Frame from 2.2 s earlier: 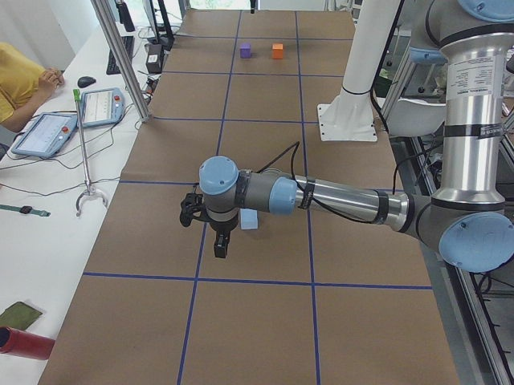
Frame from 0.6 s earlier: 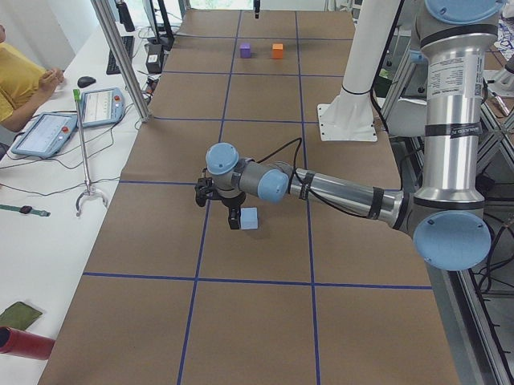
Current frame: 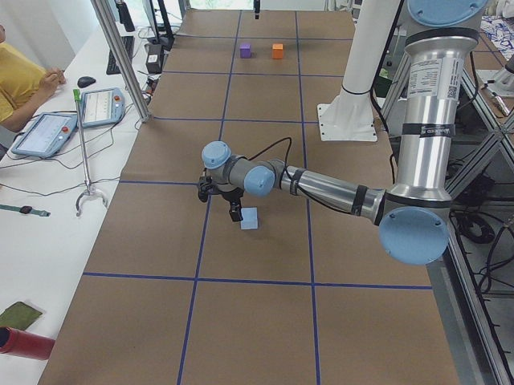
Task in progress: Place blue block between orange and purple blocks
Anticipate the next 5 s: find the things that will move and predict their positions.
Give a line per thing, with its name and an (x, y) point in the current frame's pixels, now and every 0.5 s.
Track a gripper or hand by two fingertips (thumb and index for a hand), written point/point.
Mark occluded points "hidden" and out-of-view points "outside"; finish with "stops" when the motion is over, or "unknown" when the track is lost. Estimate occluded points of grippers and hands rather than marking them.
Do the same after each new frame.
light blue block: (249, 218) (249, 218) (249, 218) (249, 218) (249, 217) (247, 192) (246, 168) (244, 143) (252, 113) (256, 100) (257, 101)
robot's left gripper: (243, 216)/(243, 195) (251, 217)/(250, 198) (250, 223)/(250, 204) (249, 227)/(249, 208) (251, 228)/(251, 209) (253, 227)/(253, 210) (244, 196)/(245, 185) (251, 139)/(252, 130) (257, 110)/(259, 103) (260, 106)/(261, 99) (261, 107)/(262, 99)

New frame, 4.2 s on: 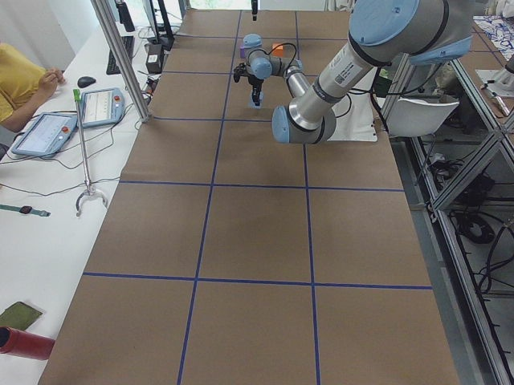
robot's left gripper: (258, 107)/(260, 100) (260, 106)/(262, 100) (260, 107)/(262, 98) (253, 96)/(255, 83) (246, 107)/(248, 93) (243, 121)/(245, 105) (242, 124)/(243, 108) stops
robot's right gripper: (255, 21)/(254, 15) (255, 21)/(254, 15) (255, 23)/(254, 17) (249, 31)/(250, 26) (250, 57)/(250, 51) (257, 87)/(259, 80) (259, 98)/(261, 91) (257, 102)/(259, 94) (256, 106)/(258, 98) (256, 108)/(258, 100) (256, 108)/(257, 102)

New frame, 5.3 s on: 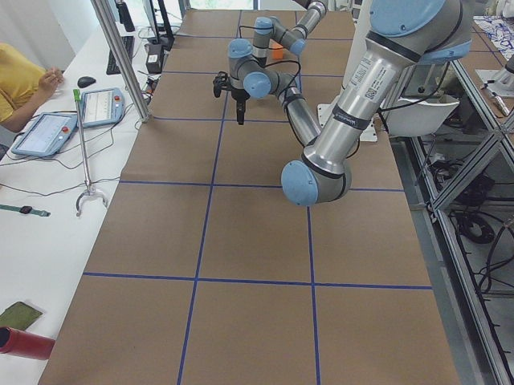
robot's right gripper: (253, 94)/(254, 89) (253, 59)/(254, 54) (261, 47)/(261, 42) (262, 49)/(262, 45) (260, 51)/(261, 47) (261, 55)/(261, 51) stops

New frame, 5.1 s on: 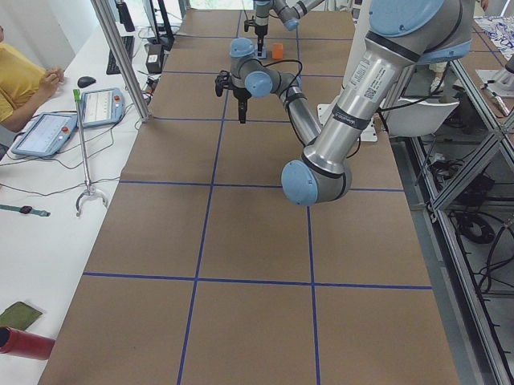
robot's left gripper: (243, 124)/(245, 108) (243, 124)/(245, 108) (243, 124)/(245, 108) (244, 122)/(245, 106) (242, 122)/(244, 106) (237, 149)/(242, 131) (214, 207)/(226, 185) (202, 249)/(216, 224) (199, 264)/(215, 237) (201, 273)/(217, 246) (202, 273)/(216, 245)
robot's right gripper: (260, 57)/(260, 52) (260, 56)/(260, 52) (260, 56)/(261, 51) (260, 56)/(260, 48) (257, 43)/(257, 36) (253, 19)/(253, 13) outside outside outside outside (251, 4)/outside

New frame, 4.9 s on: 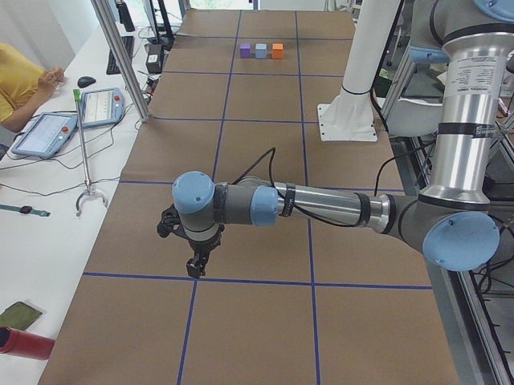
hand on the left: (53, 71)/(60, 71) (53, 71)/(60, 71) (53, 70)/(60, 71) (53, 70)/(61, 71) (38, 60)/(43, 58) (3, 37)/(1, 29) (2, 35)/(1, 27) (2, 34)/(0, 25) (2, 35)/(0, 26) (5, 41)/(5, 34) (14, 53)/(18, 47)

